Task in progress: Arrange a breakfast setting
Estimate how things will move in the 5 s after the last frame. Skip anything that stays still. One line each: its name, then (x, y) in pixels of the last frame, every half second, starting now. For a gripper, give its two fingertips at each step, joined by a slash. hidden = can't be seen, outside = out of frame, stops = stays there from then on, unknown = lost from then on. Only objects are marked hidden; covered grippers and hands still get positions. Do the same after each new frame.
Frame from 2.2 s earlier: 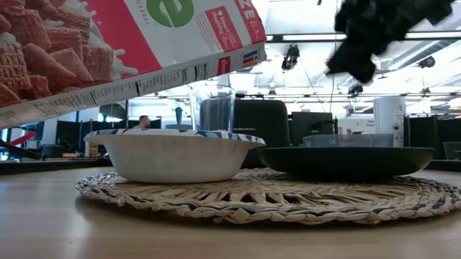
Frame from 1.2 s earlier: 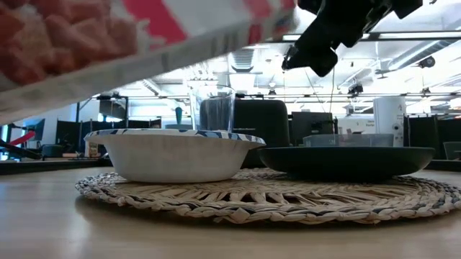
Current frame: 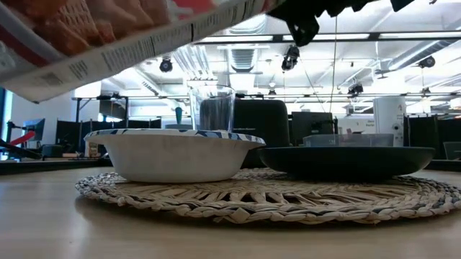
cereal box: (108, 18) (108, 15) (116, 13) (127, 12) (130, 12) (126, 14) (127, 13) (130, 10) (133, 7) (133, 11) (137, 37)
robot's right gripper: outside/(270, 0) outside outside outside outside outside outside outside (312, 6)/(310, 14) (321, 33)/(318, 38) (342, 80)/(338, 80)

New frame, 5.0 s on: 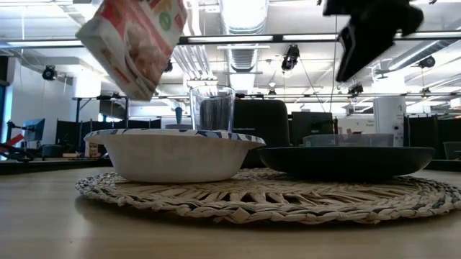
cereal box: (137, 37) (116, 80) (102, 102) (94, 102) stops
robot's left gripper: outside (126, 54)/(126, 54) (103, 89)/(103, 89) (92, 103)/(92, 103) (88, 110)/(94, 113) (66, 136)/(77, 141) (63, 140)/(73, 146) (96, 138)/(103, 140) (143, 101)/(149, 98) (162, 96)/(165, 93) (173, 86)/(176, 84)
robot's right gripper: (342, 80)/(338, 80) (349, 106)/(344, 105) (334, 97)/(331, 97) (330, 94)/(327, 95) (330, 94)/(327, 95) (330, 94)/(327, 95) (329, 94)/(327, 95) (330, 94)/(328, 95) (328, 84)/(326, 87) (307, 70)/(309, 72) (294, 62)/(299, 63)

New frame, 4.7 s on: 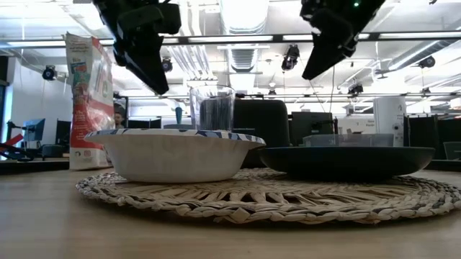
translucent plastic bin: (348, 149) (348, 149) (348, 149) (348, 149) (348, 149) (348, 149) (364, 148) (380, 146) (394, 145) (406, 142) (411, 148)
robot's left gripper: (164, 94)/(166, 91) (179, 74)/(183, 72) (183, 70)/(188, 71) (183, 74)/(188, 75) (185, 72)/(189, 73) (185, 71)/(189, 74) (185, 71)/(189, 74) (185, 71)/(189, 74) (185, 72)/(187, 75) (183, 74)/(185, 78) (183, 74)/(185, 78)
robot's right gripper: (303, 73)/(307, 75) (294, 65)/(299, 65) (321, 91)/(327, 89) (341, 102)/(344, 103) (348, 116)/(351, 116) (354, 138)/(356, 137) (363, 142)/(364, 142) (372, 134)/(372, 134) (382, 124)/(383, 124) (396, 117)/(397, 117) (397, 107)/(397, 108)

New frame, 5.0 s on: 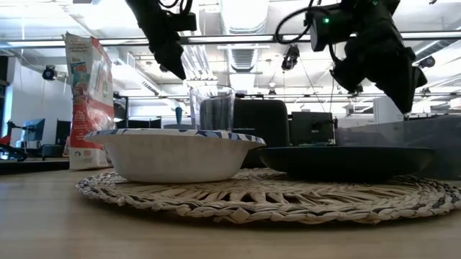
white paper bowl with blue patterned rim: (175, 154) (175, 154) (175, 154) (175, 154) (167, 154) (148, 154) (133, 155) stops
black plate: (346, 162) (346, 162) (346, 162) (346, 162) (338, 162) (318, 162) (301, 162) stops
round woven placemat: (271, 194) (271, 194) (271, 194) (271, 194) (262, 195) (240, 197) (222, 199) stops
translucent plastic bin: (411, 148) (411, 148) (411, 148) (411, 148) (413, 148) (417, 148) (424, 147) (436, 144) hidden hidden hidden
robot's right gripper: (397, 107)/(397, 108) (353, 106)/(352, 107) (344, 115)/(339, 115) (341, 123)/(335, 122) (346, 131)/(340, 131) (350, 138)/(350, 138) (381, 137)/(381, 137) (425, 129)/(425, 129) outside outside outside

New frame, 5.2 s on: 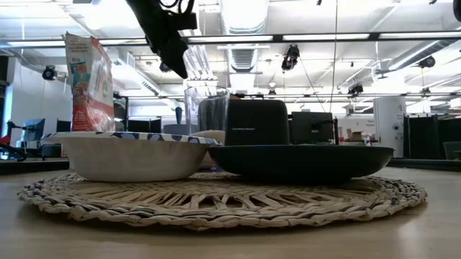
robot's right gripper: outside outside outside outside outside outside outside outside (367, 53)/(360, 70) (256, 63)/(258, 64) (242, 93)/(244, 89)

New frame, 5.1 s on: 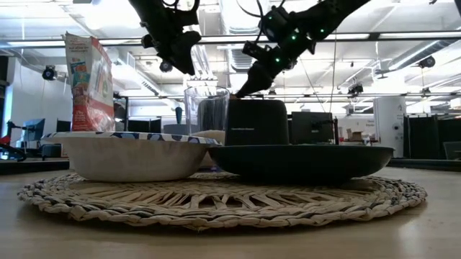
bagel half: (229, 109) (229, 109) (229, 109) (230, 100) (243, 76) (274, 61) (296, 75) (307, 109) (313, 133) hidden hidden
robot's right gripper: (239, 90)/(242, 87) (231, 97)/(234, 96) (234, 95)/(235, 95) (234, 92)/(235, 92) (242, 59)/(242, 59) (266, 50)/(266, 50) (275, 59)/(275, 60) (282, 100)/(282, 101) (288, 121)/(288, 122) (285, 99)/(285, 111) (352, 44)/(350, 59)

